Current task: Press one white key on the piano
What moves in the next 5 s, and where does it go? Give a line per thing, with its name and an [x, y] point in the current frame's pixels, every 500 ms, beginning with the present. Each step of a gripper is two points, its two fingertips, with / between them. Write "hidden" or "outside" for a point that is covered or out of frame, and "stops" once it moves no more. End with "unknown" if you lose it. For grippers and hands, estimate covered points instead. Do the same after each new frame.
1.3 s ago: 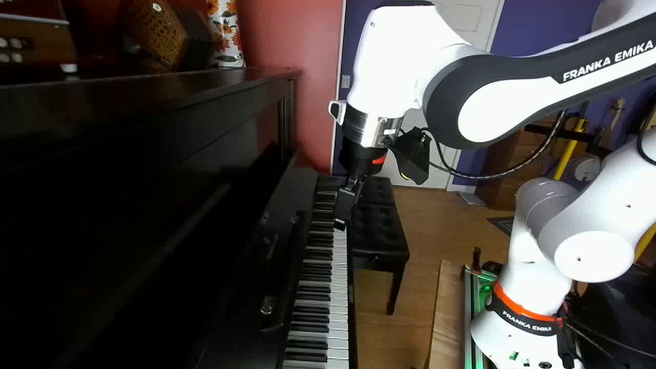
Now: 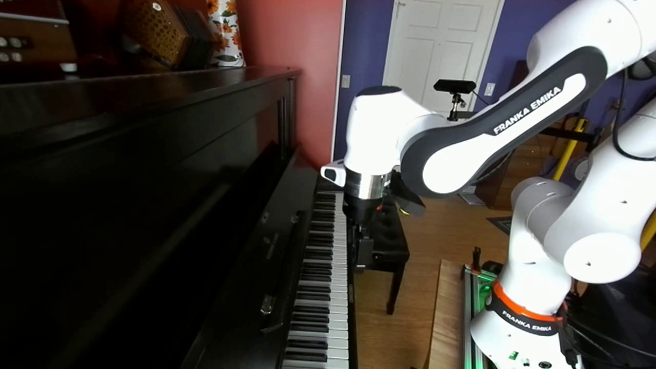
gripper: [351, 242]/[357, 270] [353, 269]/[368, 294] [352, 272]/[367, 297] [343, 266]/[349, 285] [345, 282]/[346, 286] [344, 291]/[344, 291] stops

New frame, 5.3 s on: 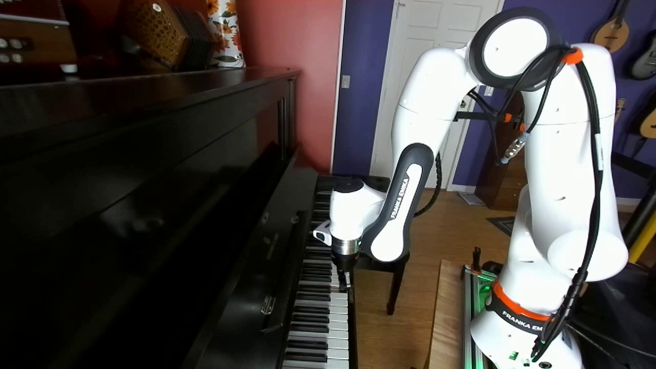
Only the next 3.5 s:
gripper: [341, 293]/[341, 293] [336, 287]/[336, 287] [328, 271]/[330, 276] [329, 256]/[333, 276] [333, 249]/[338, 273] [334, 244]/[340, 269] [339, 235]/[343, 261] [335, 226]/[338, 252]

